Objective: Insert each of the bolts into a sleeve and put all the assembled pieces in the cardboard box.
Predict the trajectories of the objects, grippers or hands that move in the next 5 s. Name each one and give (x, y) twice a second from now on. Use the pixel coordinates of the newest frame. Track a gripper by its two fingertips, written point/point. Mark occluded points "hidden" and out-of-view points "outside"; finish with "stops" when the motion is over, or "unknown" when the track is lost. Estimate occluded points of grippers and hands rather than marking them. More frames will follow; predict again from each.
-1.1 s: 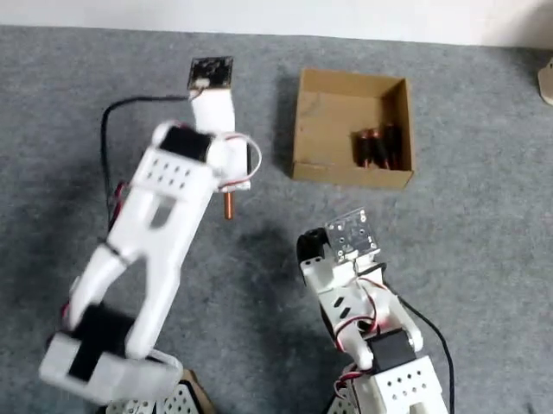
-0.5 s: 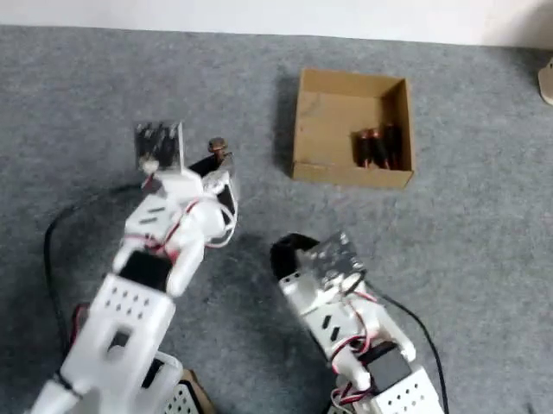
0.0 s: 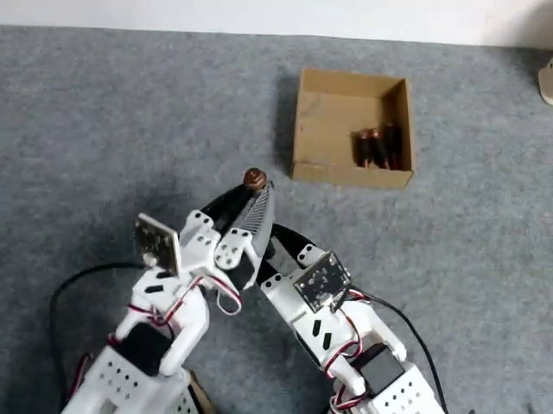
copper bolt: (255, 182) (253, 186) (262, 201) (271, 215) (280, 229) (310, 197) (339, 165) (354, 142) hidden hidden hidden
black sleeve: (268, 248) (279, 241) (280, 239) (280, 238) (281, 236) (310, 203) (339, 170) (353, 146) hidden hidden hidden
left gripper: (248, 185)/(270, 183) (245, 189)/(268, 188) (238, 206)/(273, 207) (230, 224)/(279, 227) (223, 241)/(284, 246) (209, 238)/(249, 241) (195, 235)/(214, 237) (187, 233)/(194, 234) stops
right gripper: (271, 226)/(257, 241) (280, 218)/(267, 230) (283, 218)/(268, 231) (285, 218)/(268, 231) (288, 217)/(269, 232) (317, 189)/(299, 200) (346, 162)/(329, 169) (364, 139)/(347, 143) (371, 134)/(354, 136) (367, 141)/(350, 143) (360, 144)/(343, 146)

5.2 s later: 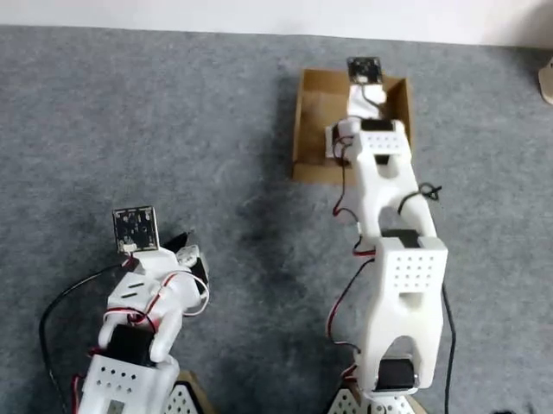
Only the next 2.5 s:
left gripper: (187, 233)/(194, 234) (186, 235)/(193, 236) (183, 241)/(190, 241) (163, 255)/(171, 255) (143, 269)/(151, 269) (124, 283)/(131, 283)
right gripper: (358, 145)/(340, 147) (379, 144)/(354, 148) (406, 138)/(385, 138) (403, 189)/(385, 189) (400, 240)/(386, 239) (397, 291)/(386, 290)

